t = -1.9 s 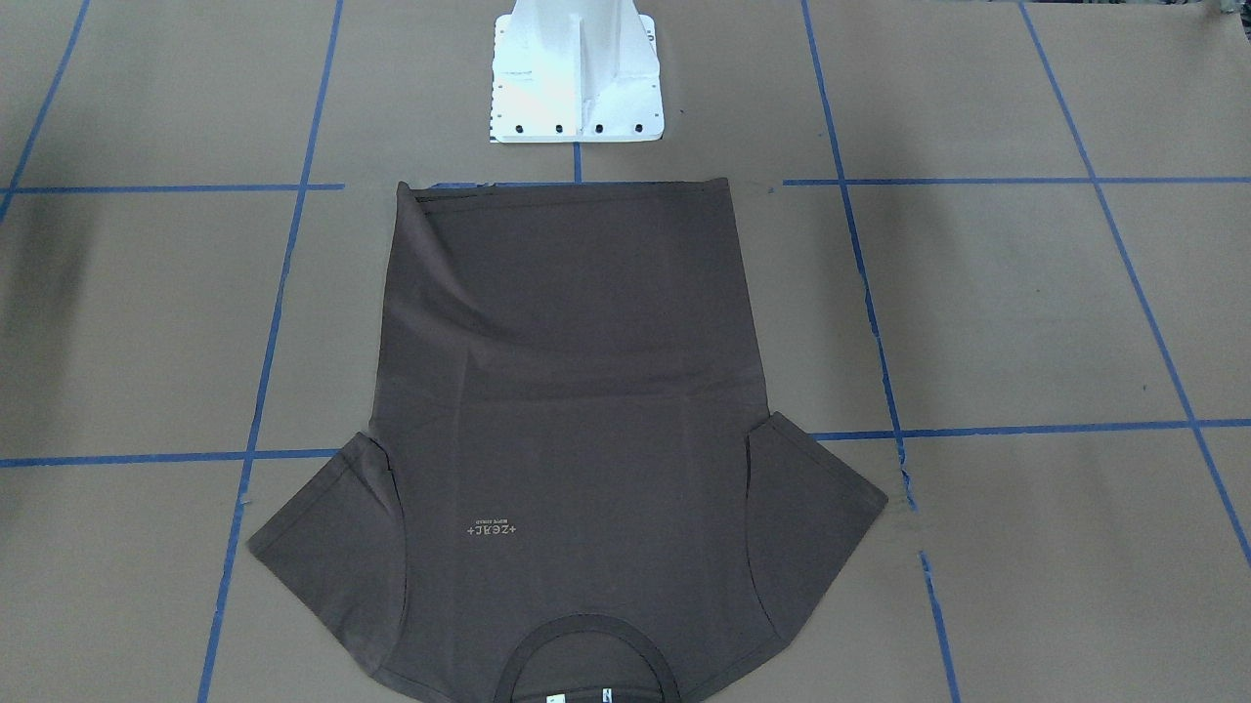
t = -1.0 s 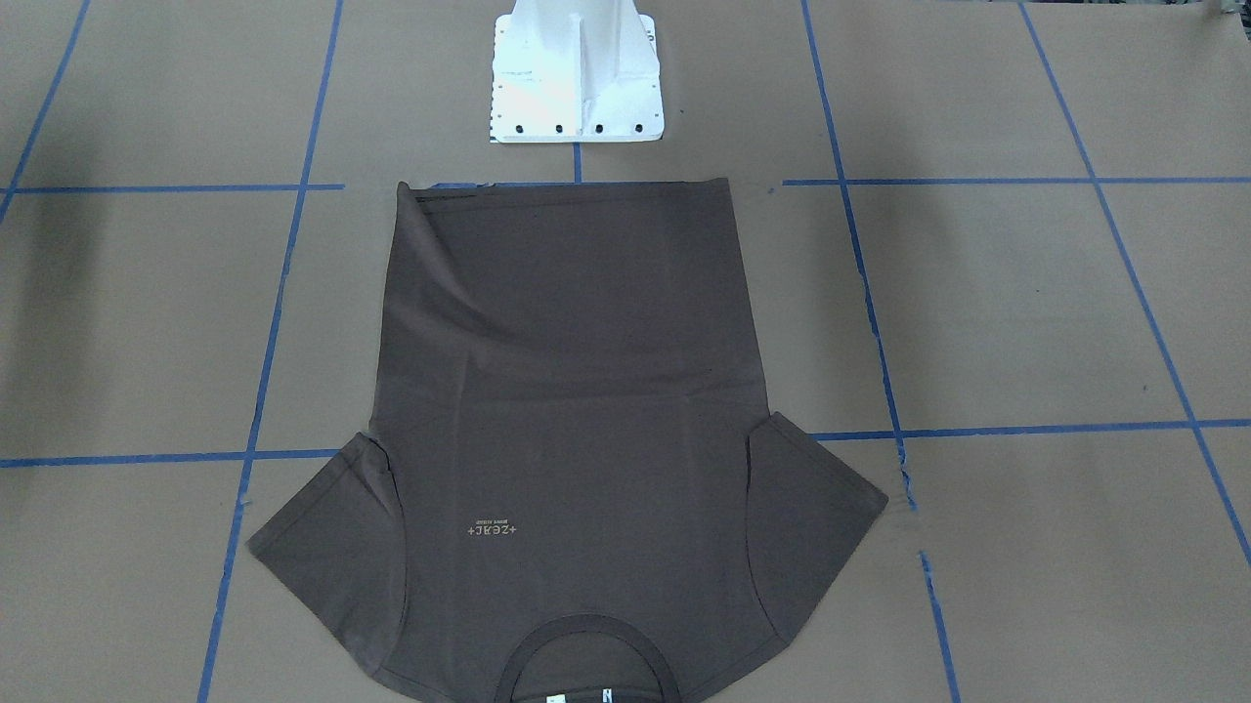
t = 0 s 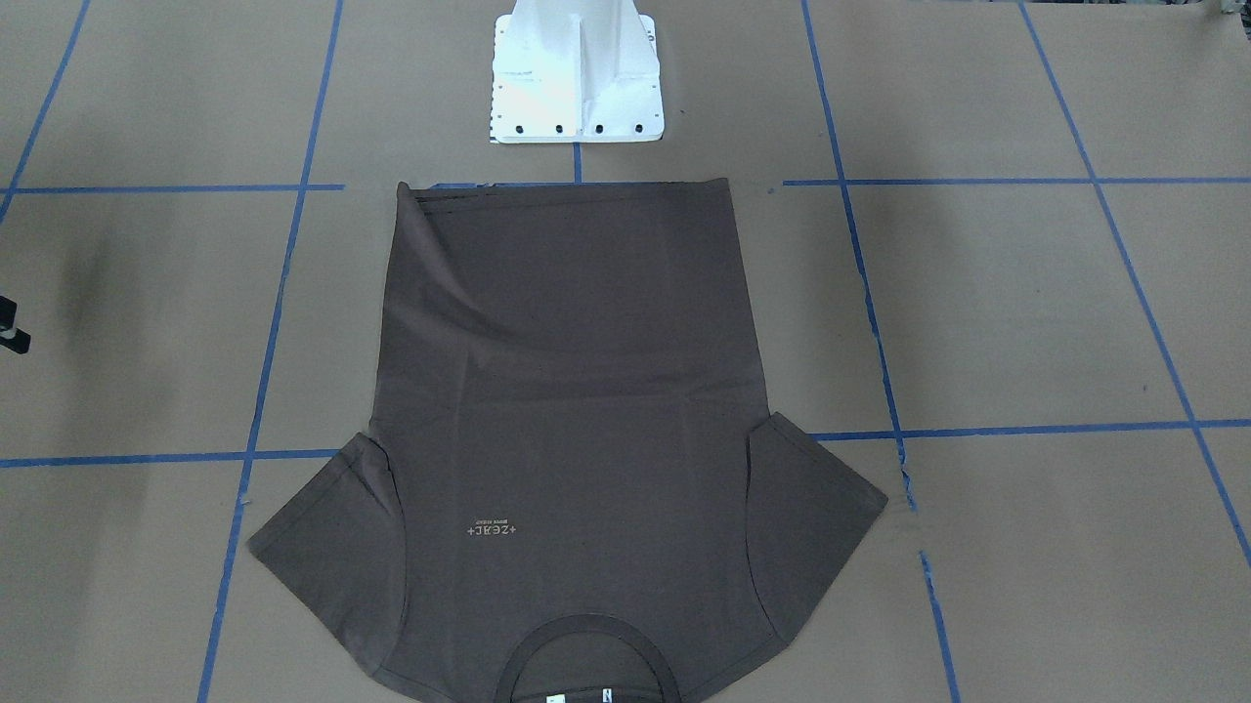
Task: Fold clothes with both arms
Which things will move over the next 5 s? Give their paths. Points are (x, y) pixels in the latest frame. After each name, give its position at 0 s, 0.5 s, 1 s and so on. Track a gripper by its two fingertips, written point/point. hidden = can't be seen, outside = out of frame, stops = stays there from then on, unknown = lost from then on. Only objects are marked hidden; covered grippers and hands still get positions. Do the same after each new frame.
robot's left gripper: outside outside outside outside/(1247, 222) outside/(1246, 223) outside/(1246, 222) outside/(1246, 222) outside/(1246, 222) outside/(1246, 221) outside/(1210, 247) (1057, 364)/(987, 348)
robot's right gripper: (28, 349)/outside (230, 457)/(153, 454) (301, 514)/(243, 500) (292, 555)/(245, 541) (286, 559)/(240, 544) (278, 558)/(233, 543) (261, 553)/(258, 552) (306, 554)/(305, 553) (422, 547)/(420, 546) (463, 558)/(428, 544) (435, 516)/(365, 498)

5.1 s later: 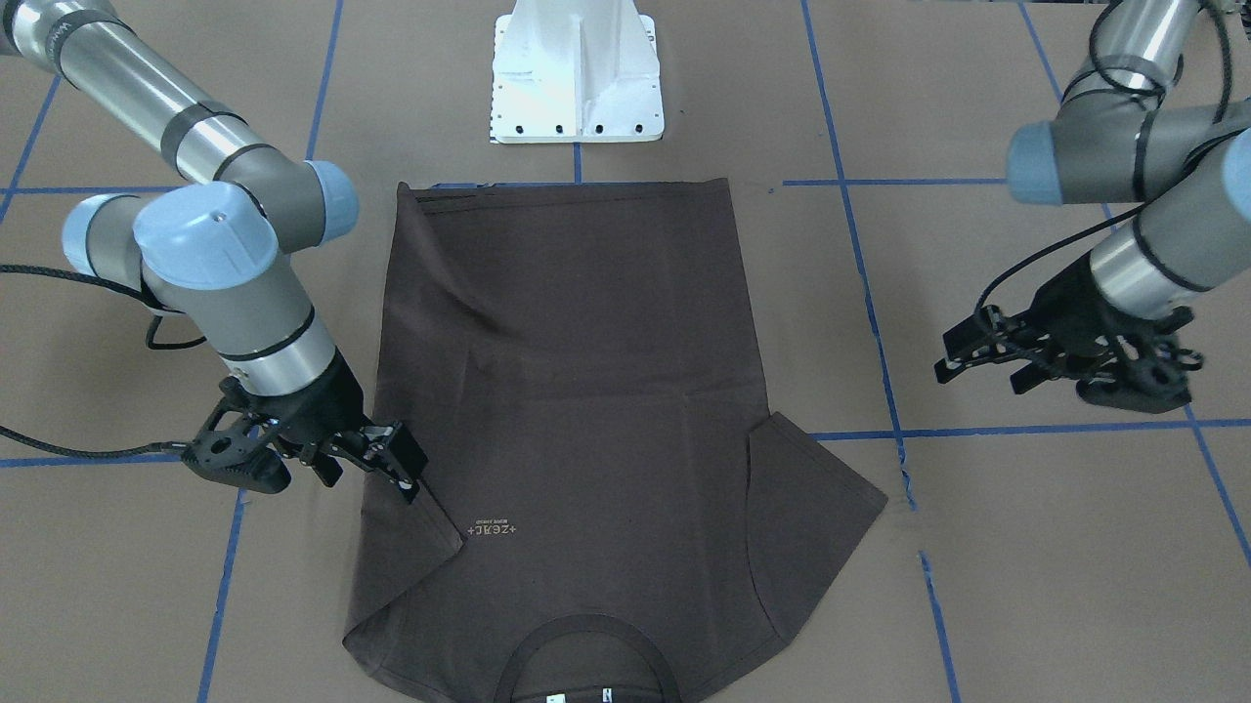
robot's left gripper: (1014, 388)/(944, 377) (948, 494)/(884, 504) (910, 506)/(854, 516) (887, 505)/(856, 510) (859, 509)/(858, 510) (794, 505)/(793, 505) (725, 519)/(724, 519) (726, 513)/(715, 517) (721, 407)/(675, 412) (726, 357)/(681, 357) (727, 356)/(683, 356)
robot's right gripper: (414, 500)/(343, 485) (341, 483)/(269, 472) (334, 478)/(262, 466) (336, 475)/(265, 463) (339, 474)/(269, 461) (343, 471)/(274, 457) (338, 469)/(271, 454) (354, 449)/(287, 441) (369, 343)/(311, 341) (421, 244)/(370, 239) (448, 212)/(403, 204)

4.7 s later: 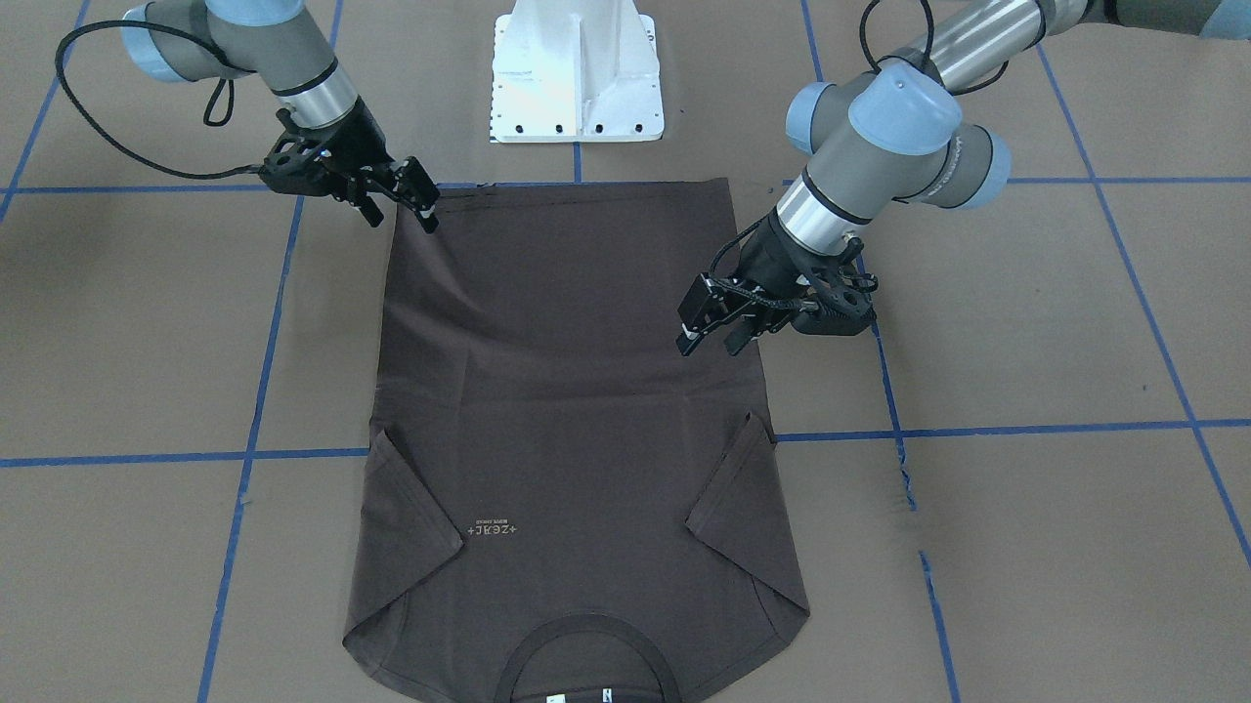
robot's left gripper: (726, 356)/(682, 355) (727, 356)/(683, 356) (725, 356)/(681, 355) (726, 357)/(682, 356) (727, 357)/(683, 357) (726, 358)/(682, 357) (733, 350)/(689, 351) (748, 269)/(708, 270) (746, 214)/(708, 218) (733, 194)/(697, 199) (729, 189)/(701, 194)
robot's right gripper: (439, 225)/(389, 219) (444, 212)/(402, 204) (439, 207)/(401, 199) (434, 200)/(399, 193) (428, 199)/(395, 192) (415, 197)/(411, 196) (402, 191)/(401, 191) stops

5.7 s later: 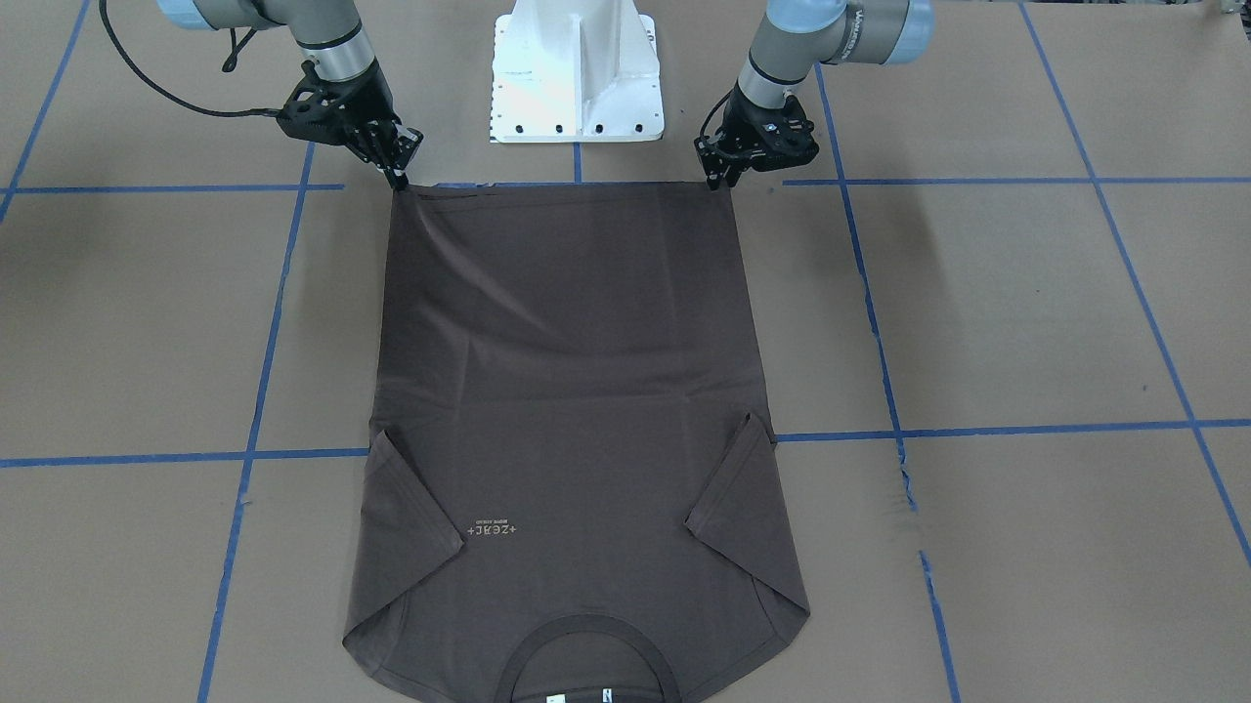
dark brown T-shirt: (573, 451) (571, 443) (569, 434) (571, 419) (578, 408) (583, 428) (587, 470) (587, 486) stops
robot's left gripper: (724, 189)/(705, 192) (711, 183)/(710, 183) (712, 153)/(711, 153) (722, 120)/(721, 120) (730, 114)/(729, 114) (763, 288)/(762, 288) (823, 421)/(822, 422) (817, 478)/(815, 478) (815, 501)/(814, 502) (822, 499)/(798, 507) (826, 495)/(799, 502)
robot's right gripper: (403, 189)/(401, 189) (401, 189)/(400, 189) (390, 174)/(389, 174) (393, 152)/(391, 151) (391, 166)/(390, 166) (388, 307)/(387, 307) (355, 465)/(354, 465) (371, 532)/(370, 531) (362, 553)/(360, 552) (382, 566)/(348, 554) (397, 473)/(347, 459)

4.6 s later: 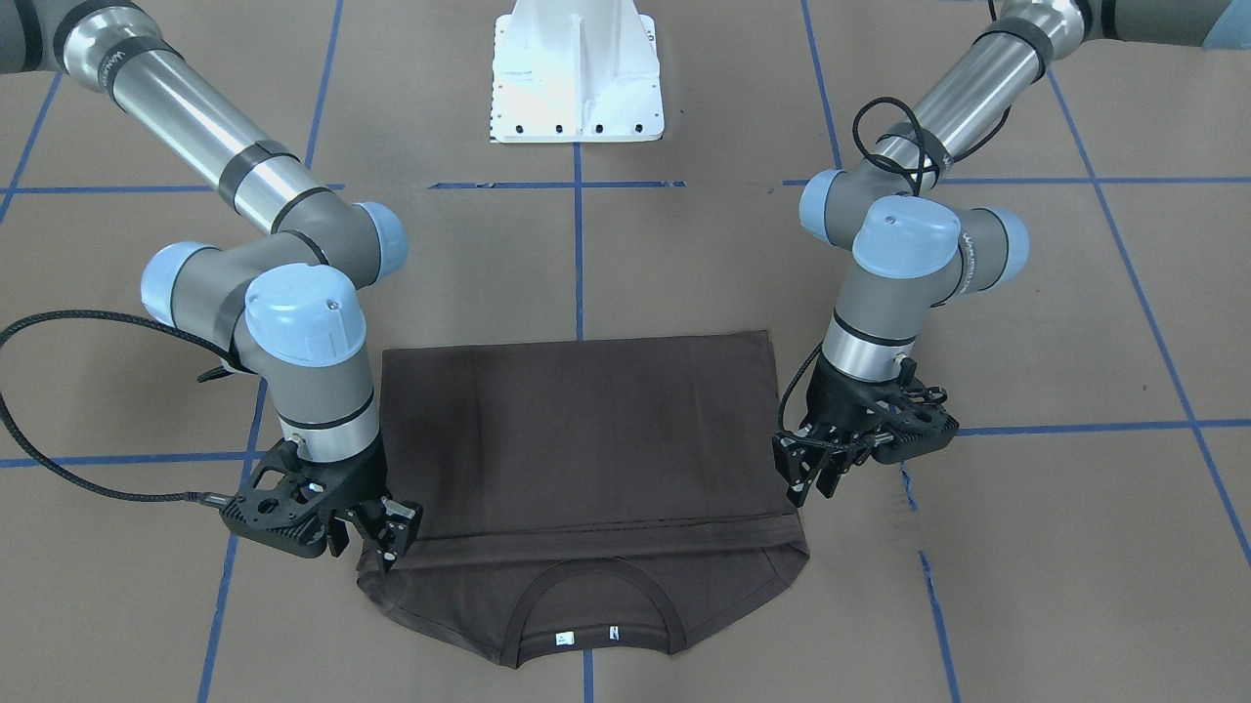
dark brown T-shirt: (582, 490) (582, 490) (582, 490) (582, 490) (578, 483) (541, 431) (514, 381) (497, 334) (485, 299) stops
robot's left gripper: (822, 498)/(797, 506) (828, 494)/(801, 502) (833, 492)/(806, 498) (832, 491)/(805, 498) (834, 492)/(807, 498) (825, 490)/(798, 496) (775, 446)/(748, 449) (736, 353)/(709, 353) (719, 288)/(693, 292) (706, 276)/(679, 284) (713, 283)/(686, 292)
robot's right gripper: (385, 565)/(347, 552) (396, 455)/(347, 441) (413, 384)/(365, 370) (410, 374)/(368, 359) (408, 356)/(406, 355) (393, 263)/(391, 262) (420, 112)/(417, 111) (438, 106)/(402, 102) (420, 190)/(370, 181) (404, 247)/(352, 236) (404, 253)/(351, 241)

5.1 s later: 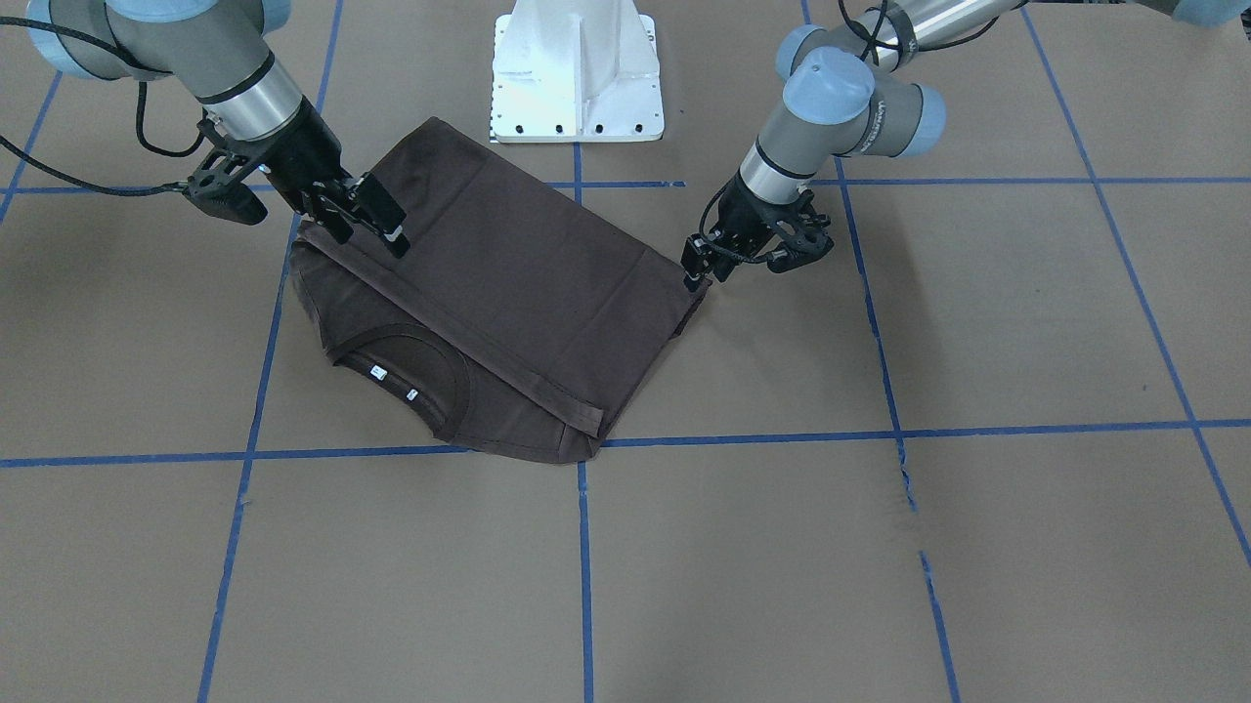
dark brown T-shirt: (485, 299) (493, 301) (501, 302) (536, 343) (579, 395) (598, 420) stops
robot's left gripper: (713, 284)/(686, 293) (712, 291)/(689, 300) (707, 298)/(706, 299) (762, 374)/(760, 375) (763, 526)/(762, 527) (770, 591)/(762, 594) (815, 527)/(778, 537) (824, 513)/(787, 523) (824, 512)/(787, 521) (822, 510)/(785, 519) (816, 504)/(780, 512)
robot's right gripper: (403, 254)/(351, 242) (403, 255)/(350, 243) (402, 256)/(350, 244) (405, 255)/(353, 244) (419, 255)/(367, 246) (462, 282)/(407, 272) (565, 282)/(507, 277) (578, 253)/(516, 258) (551, 243)/(490, 249) (496, 244)/(434, 253) (511, 241)/(447, 248)

